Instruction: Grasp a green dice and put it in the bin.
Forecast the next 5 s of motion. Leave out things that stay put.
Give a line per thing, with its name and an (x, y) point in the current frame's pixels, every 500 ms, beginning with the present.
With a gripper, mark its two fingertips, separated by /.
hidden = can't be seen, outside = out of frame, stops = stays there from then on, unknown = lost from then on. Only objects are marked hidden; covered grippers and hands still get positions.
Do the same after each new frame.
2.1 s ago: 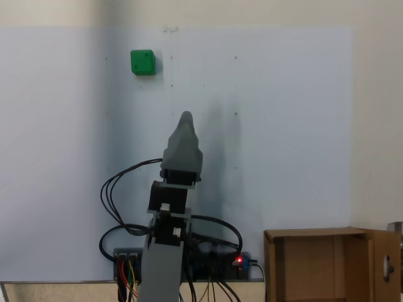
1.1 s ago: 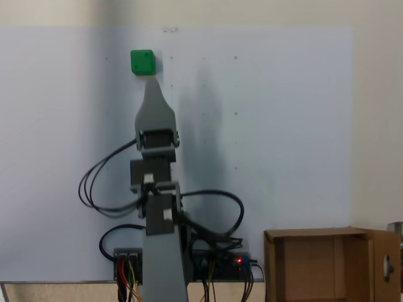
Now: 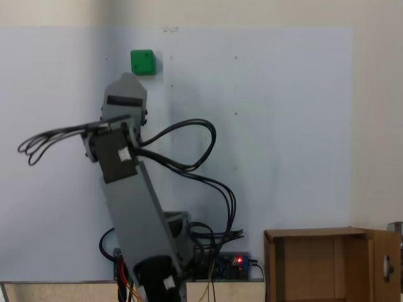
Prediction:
gripper: (131, 79)/(128, 112) (135, 47)/(129, 81) (137, 44)/(131, 77) (132, 45)/(132, 78) (136, 40)/(136, 74) (132, 30)/(133, 64) (146, 33)/(144, 66) (148, 38)/(146, 70) (149, 40)/(147, 71) (148, 55)/(147, 72) (146, 50)/(145, 67)

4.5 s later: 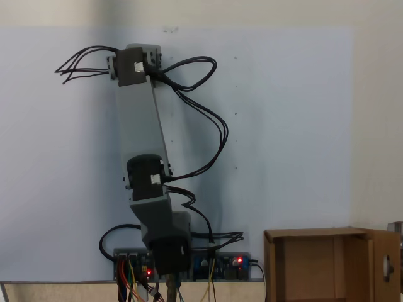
green dice: hidden hidden hidden (236, 92) (311, 201) (331, 273) (326, 279) (322, 272) hidden (324, 287) (324, 287)
gripper: (148, 55)/(147, 72) (146, 50)/(145, 67) (134, 46)/(133, 65) (218, 61)/(209, 78) (347, 191)/(326, 195) (358, 284)/(336, 280) (349, 291)/(329, 287) (352, 284)/(315, 278) outside/(341, 289) (367, 185)/(322, 185) (218, 49)/(203, 81)

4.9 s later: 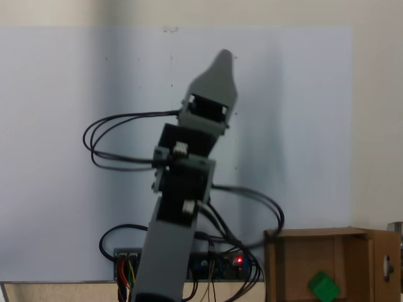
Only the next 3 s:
gripper: (229, 52)/(211, 83) (205, 44)/(193, 71) (207, 55)/(196, 74) (202, 79)/(193, 88) (201, 89)/(193, 93) (194, 99)/(187, 106) (193, 108)/(185, 111)

